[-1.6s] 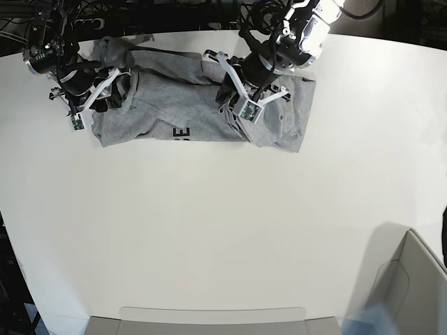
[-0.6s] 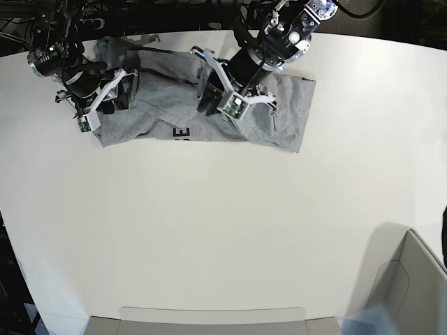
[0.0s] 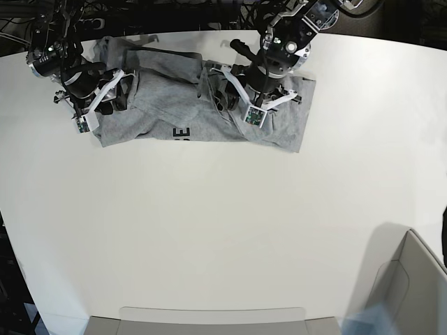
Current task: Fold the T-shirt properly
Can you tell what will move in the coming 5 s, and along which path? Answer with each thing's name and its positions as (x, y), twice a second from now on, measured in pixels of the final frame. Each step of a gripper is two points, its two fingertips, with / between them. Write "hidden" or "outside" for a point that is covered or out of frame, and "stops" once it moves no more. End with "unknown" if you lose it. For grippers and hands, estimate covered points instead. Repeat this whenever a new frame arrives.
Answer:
grey T-shirt with black lettering: (200, 100) (199, 100) (197, 100) (198, 100) (198, 100) (198, 100) (198, 100) (198, 100) (196, 101) (193, 103) (190, 105)
robot's left gripper: (243, 105)/(228, 98) (242, 100)/(236, 97) (201, 87)/(200, 87) (201, 82)/(198, 80) (200, 113)/(199, 112) (231, 94)/(229, 93) (226, 105)/(225, 104) (225, 103)/(223, 102) stops
robot's right gripper: (121, 109)/(109, 111) (121, 109)/(109, 111) (121, 109)/(110, 112) (121, 109)/(110, 112) (121, 113)/(109, 116) (121, 122)/(109, 125) (97, 133)/(84, 132) (107, 106)/(97, 103) (98, 94)/(88, 89) (124, 97)/(115, 93) (129, 107)/(126, 106)

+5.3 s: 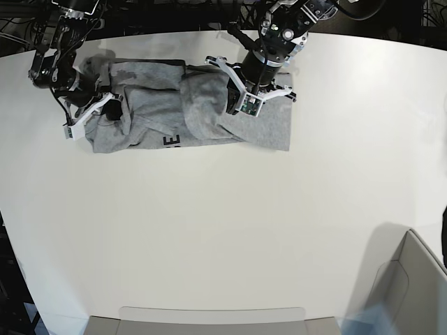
grey T-shirt with black lettering: (188, 106) (145, 118) (155, 123) (189, 131) (205, 135) (211, 132) (216, 129) stops
robot's left gripper: (224, 102)/(222, 101) (221, 104)/(219, 103) (237, 97)/(235, 96) (237, 96)/(235, 95) (240, 91)/(238, 90) (258, 85)/(256, 84) (296, 84)/(294, 84) (333, 99)/(332, 100) (334, 108)/(333, 108) (278, 123)/(276, 123) (254, 108)/(253, 108)
robot's right gripper: (109, 119)/(108, 119) (73, 132)/(71, 131) (112, 149)/(110, 149) (178, 166)/(176, 167) (219, 146)/(218, 147) (239, 123)/(237, 126) (261, 115)/(254, 128) (262, 97)/(256, 111) (248, 141)/(243, 145) (187, 146)/(187, 146) (178, 133)/(177, 133)

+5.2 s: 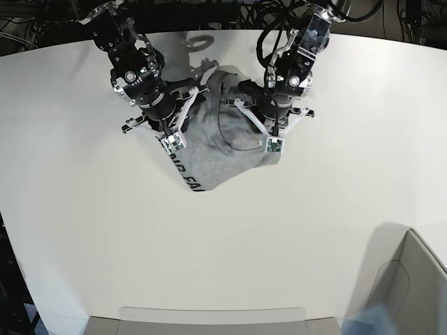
grey T-shirt with black lettering: (217, 131) (219, 134) (219, 142) (230, 151) (229, 156) (230, 160) (251, 164) (329, 166) (348, 157) stops
robot's left gripper: (256, 127)/(254, 126) (240, 108)/(238, 107) (228, 88)/(226, 87) (283, 149)/(281, 149) (287, 196)/(286, 196) (212, 156)/(210, 155) (250, 136)/(249, 135) (329, 133)/(328, 133) (342, 143)/(341, 143) (342, 127)/(341, 127) (365, 51)/(363, 51)
robot's right gripper: (181, 133)/(180, 133) (138, 164)/(138, 164) (148, 147)/(148, 147) (193, 119)/(193, 119) (141, 151)/(141, 151) (88, 148)/(87, 148) (88, 145)/(88, 145) (109, 142)/(109, 142) (120, 141)/(119, 141) (134, 113)/(134, 113) (146, 51)/(146, 51)

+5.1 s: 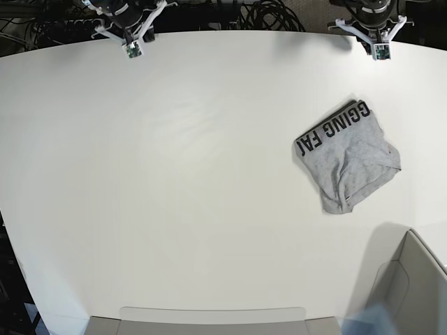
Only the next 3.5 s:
robot's left gripper: (367, 40)/(366, 40) (368, 2)/(366, 2) outside outside outside outside outside unknown
robot's right gripper: (150, 36)/(149, 36) outside outside outside outside outside outside unknown

